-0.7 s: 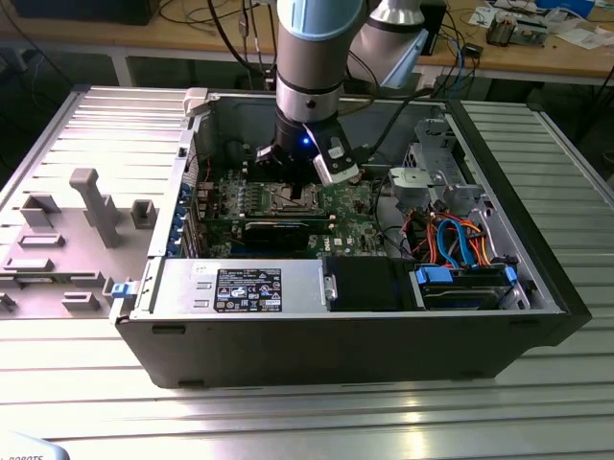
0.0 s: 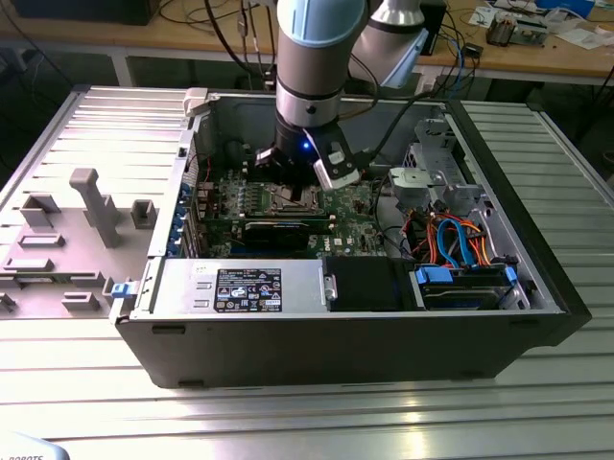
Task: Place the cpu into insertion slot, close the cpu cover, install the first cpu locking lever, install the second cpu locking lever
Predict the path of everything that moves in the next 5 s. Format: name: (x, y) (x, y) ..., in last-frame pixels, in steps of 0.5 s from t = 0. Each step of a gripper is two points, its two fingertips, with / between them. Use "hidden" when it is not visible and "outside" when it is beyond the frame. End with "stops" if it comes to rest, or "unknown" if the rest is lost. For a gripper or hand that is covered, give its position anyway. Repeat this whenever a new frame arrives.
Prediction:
gripper: (297, 197)/(296, 197) (295, 197)/(294, 197) (291, 198)/(290, 198) (286, 203)/(285, 203) (284, 207)/(283, 207) (281, 209)/(280, 209) (276, 210)/(276, 210) (276, 213)/(275, 213) (275, 213)/(275, 213) (272, 213)/(272, 213) (269, 213)/(268, 213)

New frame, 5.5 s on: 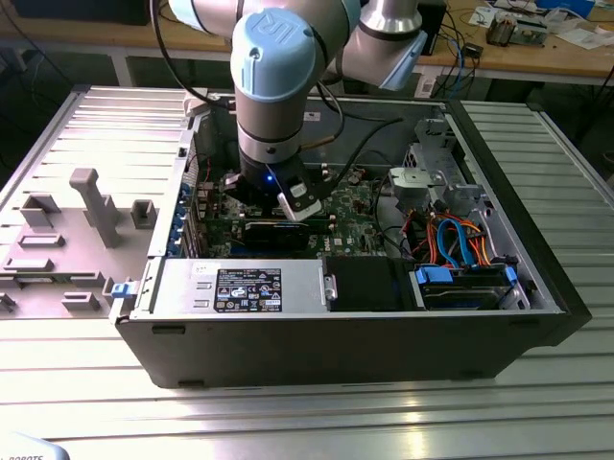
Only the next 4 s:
gripper: (268, 213)/(268, 213) (268, 213)/(268, 213) (268, 213)/(267, 213) (266, 212)/(266, 212) (266, 210)/(266, 210) (266, 210)/(265, 210) (266, 210)/(265, 210) (265, 207)/(265, 207) (264, 199)/(264, 199)

